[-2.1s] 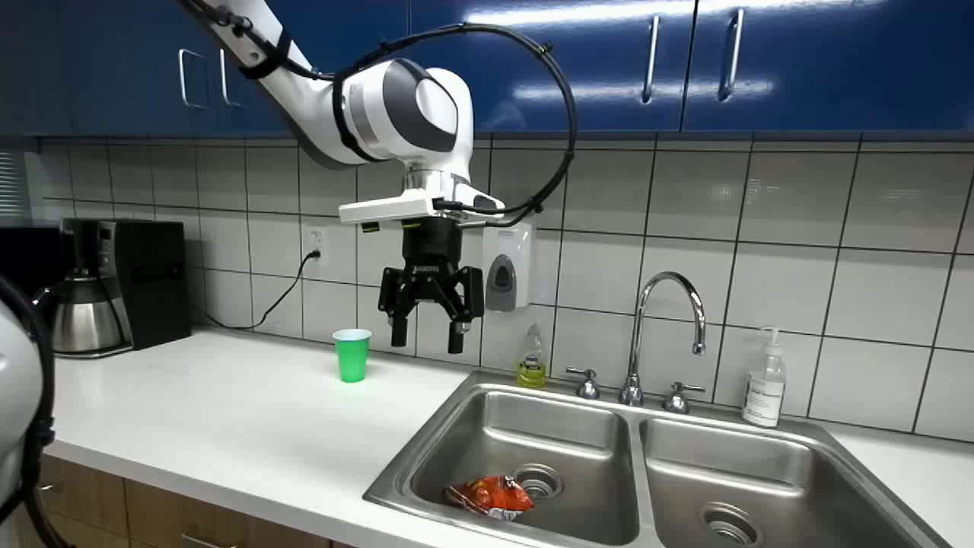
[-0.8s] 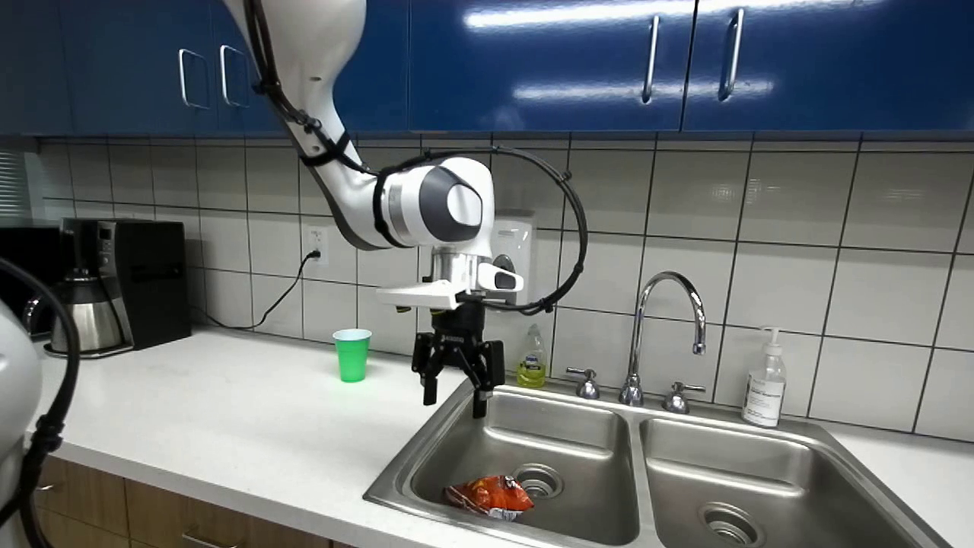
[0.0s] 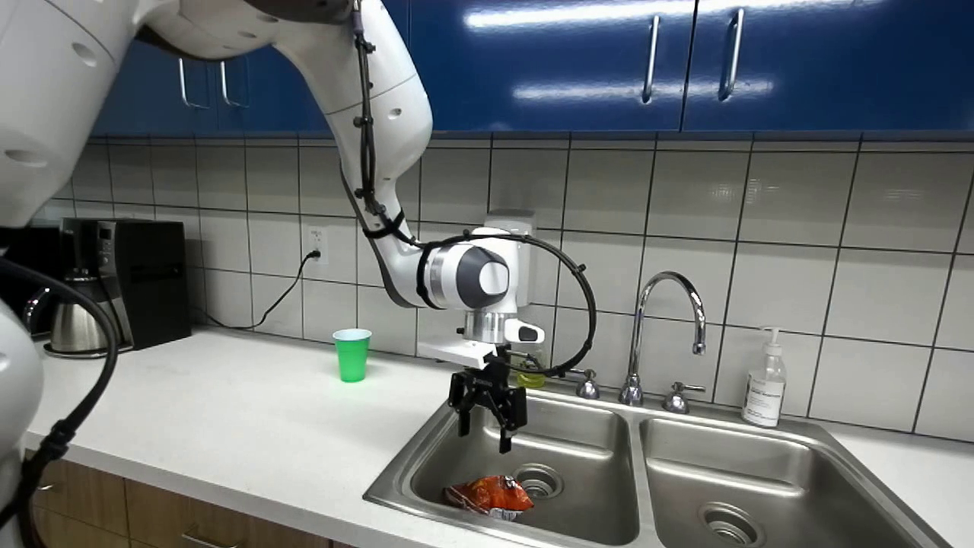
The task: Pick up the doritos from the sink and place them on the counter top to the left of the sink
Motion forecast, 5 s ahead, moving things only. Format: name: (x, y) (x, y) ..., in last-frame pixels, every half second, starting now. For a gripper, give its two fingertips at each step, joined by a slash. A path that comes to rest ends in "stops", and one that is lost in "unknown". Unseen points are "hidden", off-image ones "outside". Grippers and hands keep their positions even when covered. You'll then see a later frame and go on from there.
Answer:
red Doritos bag: (490, 496) (490, 496) (490, 496) (490, 496) (490, 496) (490, 496) (490, 496) (488, 498) (490, 482) (495, 463) (499, 443)
gripper: (505, 451)/(464, 437) (512, 463)/(475, 449) (507, 478)/(474, 463) (508, 485)/(478, 469) (509, 486)/(482, 470) (504, 492)/(481, 473) (502, 493)/(484, 474) (496, 493)/(490, 486) (493, 492)/(493, 491) (496, 478)/(496, 478) (503, 434)/(503, 434)

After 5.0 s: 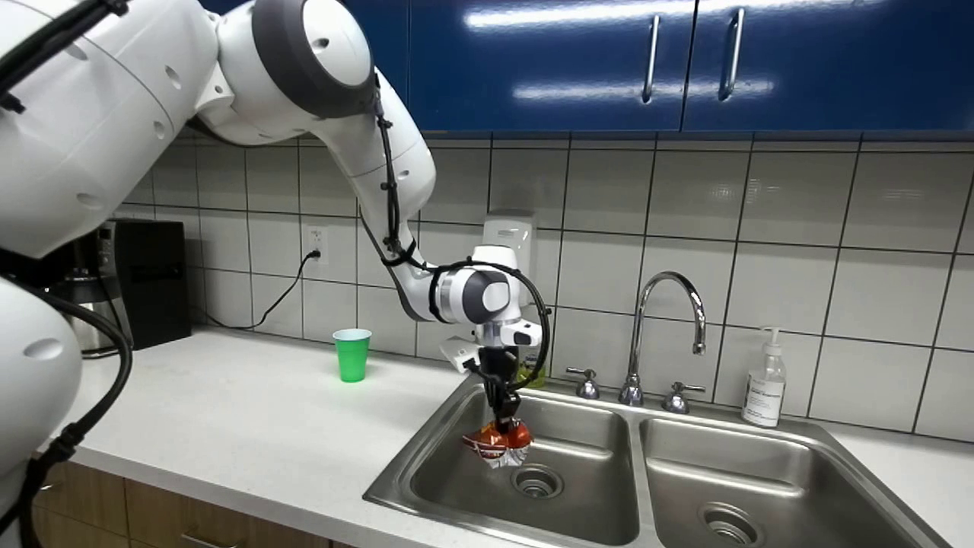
red Doritos bag: (499, 443) (483, 404) (457, 385) (416, 395) (372, 403) (340, 414) (330, 427) (328, 437) stops
gripper: (503, 434)/(503, 434) (504, 383)/(504, 383) (459, 373)/(458, 373) (417, 386)/(416, 386) (374, 390)/(374, 390) (338, 399)/(338, 399) (327, 421)/(326, 421) (329, 433)/(314, 434) (346, 415)/(303, 419) (353, 401)/(304, 406) (347, 396)/(296, 399)

